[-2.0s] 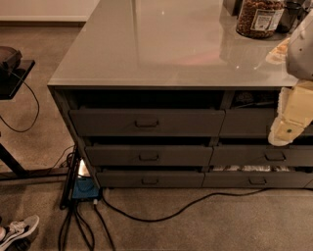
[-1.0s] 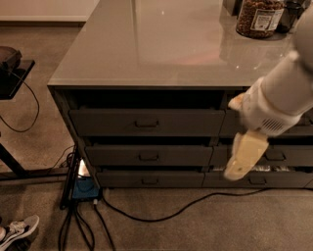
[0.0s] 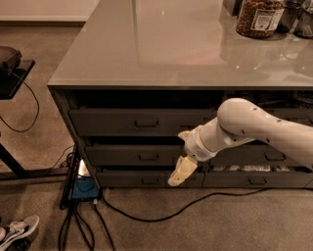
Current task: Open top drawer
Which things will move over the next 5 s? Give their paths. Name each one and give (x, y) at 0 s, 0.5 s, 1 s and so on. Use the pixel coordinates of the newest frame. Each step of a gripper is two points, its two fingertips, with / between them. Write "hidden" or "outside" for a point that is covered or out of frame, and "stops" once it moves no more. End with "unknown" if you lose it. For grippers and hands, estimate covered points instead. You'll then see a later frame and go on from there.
robot gripper with yellow fingers: (179, 135)/(171, 184) (180, 131)/(171, 182) (183, 121)/(170, 175) (184, 106)/(174, 160) (186, 91)/(177, 146) (186, 89)/(178, 143) (187, 90)/(179, 143) (195, 96)/(184, 146) (195, 97)/(184, 144) (194, 99)/(185, 142) (194, 99)/(186, 141)

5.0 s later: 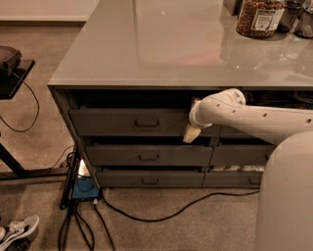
gray top drawer: (147, 120) (147, 120) (147, 121) (147, 121) (147, 122) (147, 123) (146, 125) stops
robot gripper with yellow fingers: (194, 99)/(186, 141) (192, 104)/(185, 132) (192, 106)/(185, 129) (192, 107)/(185, 131) (192, 109)/(186, 133) (191, 110)/(186, 134) (191, 113)/(185, 138) (191, 116)/(186, 141) (192, 117)/(186, 143) (192, 119)/(186, 144) (192, 117)/(186, 141)

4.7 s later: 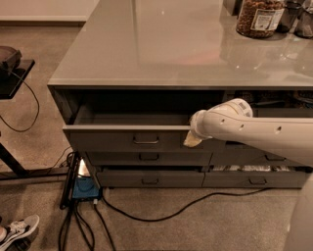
robot gripper with yellow fingers: (192, 119)/(186, 145) (192, 116)/(186, 140) (192, 113)/(186, 135) (192, 114)/(186, 136) (192, 116)/(187, 136) (192, 119)/(186, 140) (192, 122)/(186, 143) (192, 124)/(186, 145) (192, 123)/(186, 144) (192, 122)/(185, 144) (191, 130)/(185, 152)

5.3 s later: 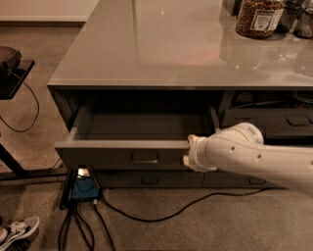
gray top drawer: (145, 136) (145, 141) (145, 143) (145, 144) (145, 145) stops
robot gripper with yellow fingers: (190, 138)/(185, 160) (188, 148)/(183, 171) (187, 152)/(182, 175) (187, 151)/(182, 178) (187, 147)/(182, 189) (187, 143)/(182, 199) (189, 139)/(183, 202) (195, 127)/(188, 188) (203, 118)/(197, 155) (201, 108)/(200, 125) (197, 111)/(197, 119)

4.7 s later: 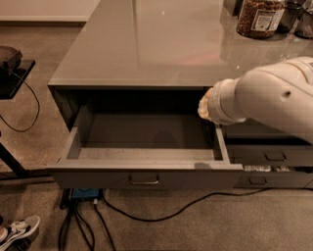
gray top drawer: (145, 146) (145, 146) (145, 146) (145, 146) (145, 146) (144, 148) (144, 149) (144, 149) (144, 149) (144, 154) (144, 159)
robot gripper with yellow fingers: (201, 104)/(201, 114) (196, 114)/(196, 122) (190, 123)/(191, 130) (187, 134)/(188, 140) (188, 150)/(190, 156) (188, 156)/(189, 161) (188, 157)/(189, 163) (188, 154)/(191, 164) (187, 145)/(195, 167) (190, 131)/(198, 176) (187, 139)/(197, 185)

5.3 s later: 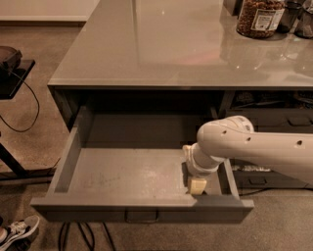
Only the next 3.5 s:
gray top drawer: (143, 163) (143, 170) (142, 177) (142, 181) stops
robot gripper with yellow fingers: (184, 147)/(195, 194) (184, 158)/(196, 208) (190, 168)/(201, 226) (197, 170)/(208, 238) (205, 156)/(217, 228) (214, 141)/(226, 218) (232, 132)/(246, 229) (252, 132)/(260, 245)

